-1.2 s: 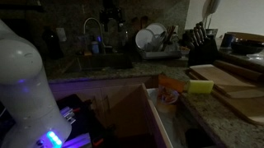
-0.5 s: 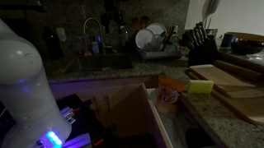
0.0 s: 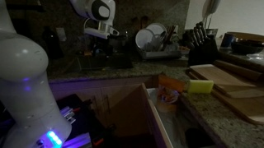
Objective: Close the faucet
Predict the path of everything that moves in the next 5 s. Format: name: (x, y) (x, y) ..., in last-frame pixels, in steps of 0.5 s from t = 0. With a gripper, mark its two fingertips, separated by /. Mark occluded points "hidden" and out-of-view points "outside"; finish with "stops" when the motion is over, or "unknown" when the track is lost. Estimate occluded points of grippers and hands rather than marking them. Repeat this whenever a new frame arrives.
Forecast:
robot gripper: (94, 55)/(108, 58) (95, 57)/(109, 58) (97, 59)/(110, 59) (103, 55)/(113, 56) (113, 49)/(117, 50) (112, 50)/(117, 52) (113, 50)/(117, 52) (114, 51)/(118, 51) stops

